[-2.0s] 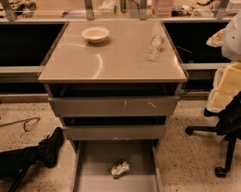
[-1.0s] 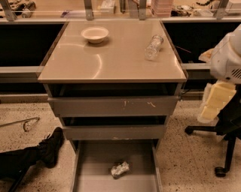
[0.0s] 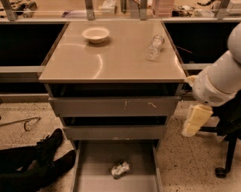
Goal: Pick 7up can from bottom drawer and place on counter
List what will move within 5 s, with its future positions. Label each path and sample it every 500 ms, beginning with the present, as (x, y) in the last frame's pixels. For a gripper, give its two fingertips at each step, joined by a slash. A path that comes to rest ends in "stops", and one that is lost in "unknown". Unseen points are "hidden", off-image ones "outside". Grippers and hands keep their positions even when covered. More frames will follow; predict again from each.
robot gripper: (185, 135)/(185, 80) (174, 141)/(172, 90) (162, 147)/(160, 101) (150, 155)/(149, 113) (138, 167)/(141, 130) (136, 169)/(139, 133) (134, 174)/(138, 141) (134, 183)/(136, 151) (133, 183)/(136, 152) (130, 185)/(133, 154) (125, 185)/(127, 155)

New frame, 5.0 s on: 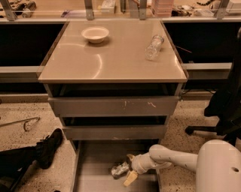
crushed 7up can: (120, 169) (120, 169) (120, 169) (120, 169) (120, 169) (120, 169) (120, 172) (120, 173) stops
robot gripper: (125, 185)/(127, 155) (124, 185)/(126, 155) (120, 184)/(123, 155) (118, 183)/(121, 156) (115, 183)/(118, 158) (113, 183)/(115, 160) (112, 179)/(113, 166) (111, 177)/(112, 168) (111, 177)/(111, 168) (112, 181)/(114, 162) (114, 186)/(117, 157)

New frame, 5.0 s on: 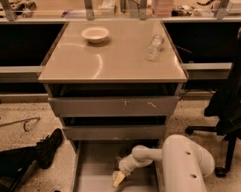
crushed 7up can: (121, 174) (121, 174) (121, 174) (121, 174) (121, 174) (121, 174) (121, 175) (123, 172) (123, 169) (123, 168) (119, 164)
robot gripper: (114, 186)/(117, 157) (114, 187)/(117, 157) (114, 189)/(117, 158) (113, 189)/(116, 161) (111, 186)/(114, 166) (111, 184)/(113, 170) (111, 185)/(112, 173) (114, 182)/(115, 170) (115, 179)/(116, 165) (114, 177)/(115, 164) (111, 174)/(112, 159)

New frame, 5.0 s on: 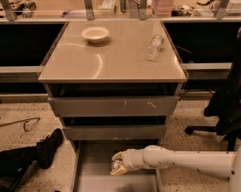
crushed 7up can: (119, 164) (113, 160) (113, 157) (108, 151) (102, 141) (94, 124) (90, 114) (91, 86) (97, 70) (103, 64) (104, 63)
robot gripper: (111, 174)/(112, 159) (104, 170)/(106, 154) (104, 167)/(105, 151) (99, 161)/(100, 144) (92, 152)/(93, 134) (84, 137)/(84, 117) (80, 128)/(80, 107) (82, 101)/(82, 79) (88, 84)/(88, 64) (95, 76)/(95, 57) (94, 73)/(96, 55)

